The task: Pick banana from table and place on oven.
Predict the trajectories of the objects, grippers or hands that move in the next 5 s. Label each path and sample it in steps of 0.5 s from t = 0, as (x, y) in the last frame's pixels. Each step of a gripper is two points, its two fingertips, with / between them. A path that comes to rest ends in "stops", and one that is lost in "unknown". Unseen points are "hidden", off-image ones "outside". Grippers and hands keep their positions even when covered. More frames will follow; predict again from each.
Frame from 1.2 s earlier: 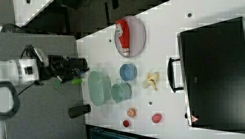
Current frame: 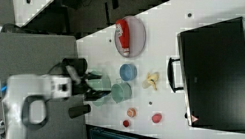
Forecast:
peeled yellow toy banana: (152, 80) (152, 80) (152, 80) (152, 80) (144, 78) (127, 73) (120, 70) (147, 70) (175, 73) (204, 77) (201, 71)
black robot gripper: (102, 77)/(111, 92) (123, 75)/(133, 88) (140, 74)/(149, 86) (145, 79)/(151, 87) (140, 79)/(145, 84) (123, 75)/(129, 79) (117, 72)/(123, 76) (141, 72)/(147, 77) (167, 75)/(174, 82) (193, 79)/(200, 90) (180, 66)/(191, 87)

